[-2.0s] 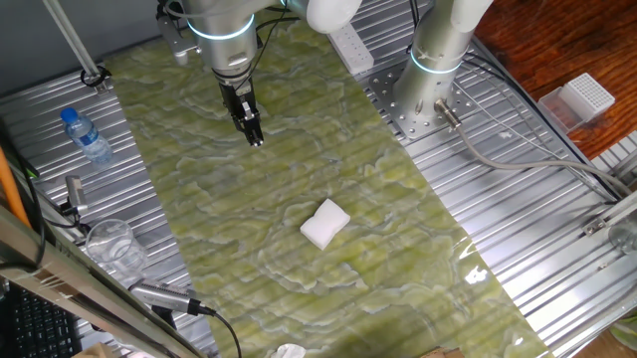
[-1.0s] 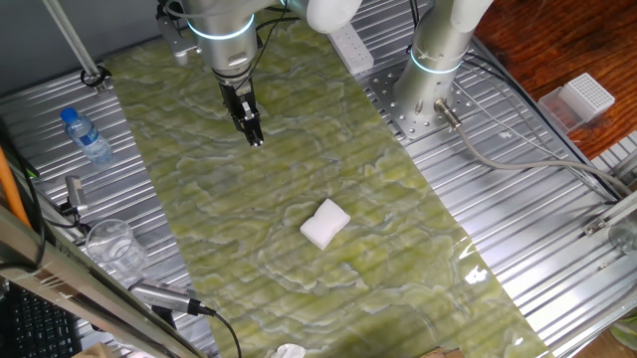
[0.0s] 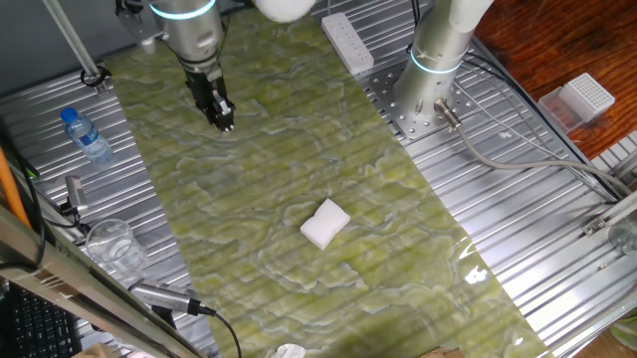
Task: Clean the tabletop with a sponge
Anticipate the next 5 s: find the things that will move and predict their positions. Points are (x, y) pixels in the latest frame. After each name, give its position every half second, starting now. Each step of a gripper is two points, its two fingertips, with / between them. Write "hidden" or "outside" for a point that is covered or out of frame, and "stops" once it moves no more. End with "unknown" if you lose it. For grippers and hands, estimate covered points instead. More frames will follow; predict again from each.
gripper: (224, 132)/(213, 121) (226, 130)/(225, 130) (241, 150)/(241, 150) (248, 154)/(243, 149) (248, 155)/(242, 150) (248, 155)/(242, 150) (248, 155)/(242, 150) (249, 155)/(242, 149) (255, 156)/(240, 149) (276, 168)/(247, 159) (295, 184)/(263, 170)

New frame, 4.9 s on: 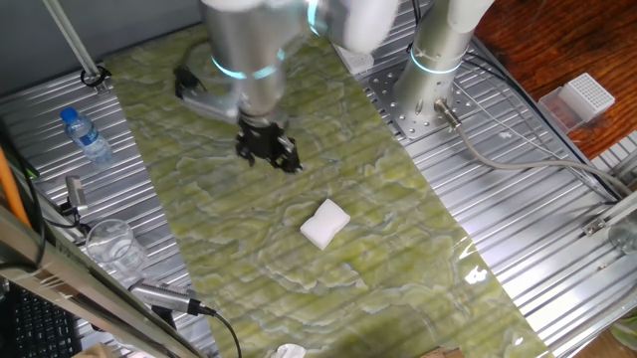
gripper: (289, 178)/(255, 166) (305, 196)/(279, 181) (327, 210)/(303, 193) (333, 216)/(305, 196) (333, 219)/(306, 198) (332, 219)/(306, 196) (332, 219)/(307, 196) (329, 216)/(309, 201) (330, 215)/(309, 201) (336, 218)/(310, 199) (344, 224)/(319, 203)

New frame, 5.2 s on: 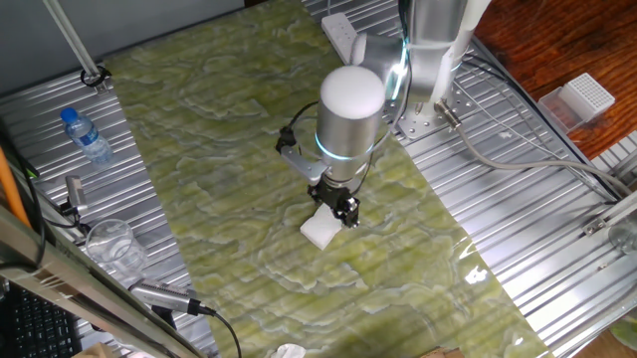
white sponge: (324, 224) (325, 224) (325, 225) (324, 225) (320, 224) (318, 222) (315, 218) (309, 208) (303, 201) (296, 198) (295, 196)
gripper: (344, 224)/(319, 204) (341, 231)/(317, 210) (339, 230)/(318, 211) (334, 227)/(322, 216) (326, 221)/(324, 219) (323, 220)/(321, 218) (319, 215)/(317, 214) (313, 205)/(311, 203) (306, 193)/(304, 191) (299, 194)/(297, 192) (297, 192)/(295, 191)

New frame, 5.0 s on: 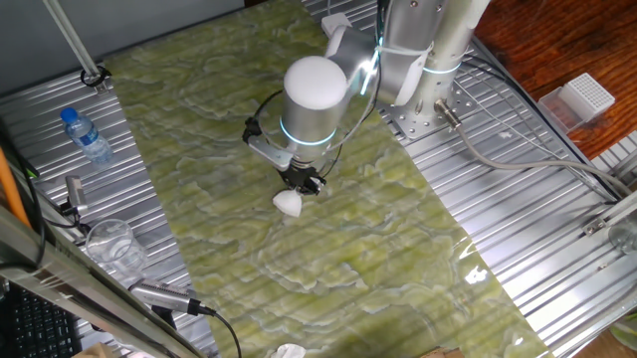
white sponge: (295, 196) (293, 197) (293, 196) (292, 194) (288, 186) (281, 178) (270, 172) (262, 168) (256, 165) (251, 165) (248, 167)
gripper: (297, 192)/(295, 191) (297, 193)/(295, 192) (297, 194)/(296, 192) (298, 194)/(296, 192) (292, 185)/(291, 182) (285, 174)/(284, 172) (275, 170)/(274, 168) (267, 163)/(266, 161) (260, 162)/(258, 160) (255, 163)/(253, 161) (254, 163)/(253, 162)

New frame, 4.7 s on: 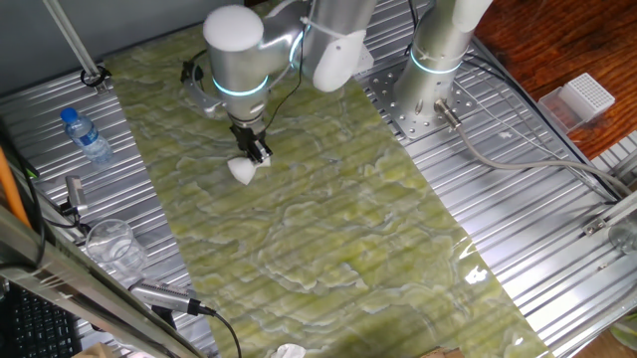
white sponge: (249, 166) (248, 168) (248, 171) (248, 174) (250, 176) (252, 180) (255, 184) (257, 187) (261, 193) (263, 197) (264, 198)
gripper: (254, 163)/(252, 161) (253, 166)/(252, 164) (254, 169)/(252, 167) (254, 170)/(252, 169) (255, 173)/(253, 172) (256, 178)/(255, 176) (261, 182)/(260, 180) (264, 187)/(262, 185) (267, 190)/(265, 188) (269, 197)/(268, 195) (270, 196)/(269, 195)

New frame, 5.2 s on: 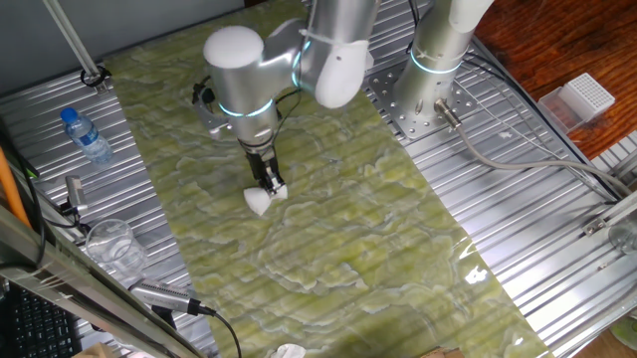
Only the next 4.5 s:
white sponge: (265, 197) (262, 184) (259, 173) (257, 165) (252, 156) (251, 157) (250, 159) (250, 168) (250, 176) (252, 182)
gripper: (271, 192)/(270, 190) (268, 180)/(266, 178) (265, 169)/(263, 167) (260, 158)/(259, 156) (257, 152)/(255, 151) (255, 155)/(253, 153) (255, 157)/(253, 156) (256, 167)/(254, 165) (256, 175)/(255, 173) (257, 180)/(256, 178)

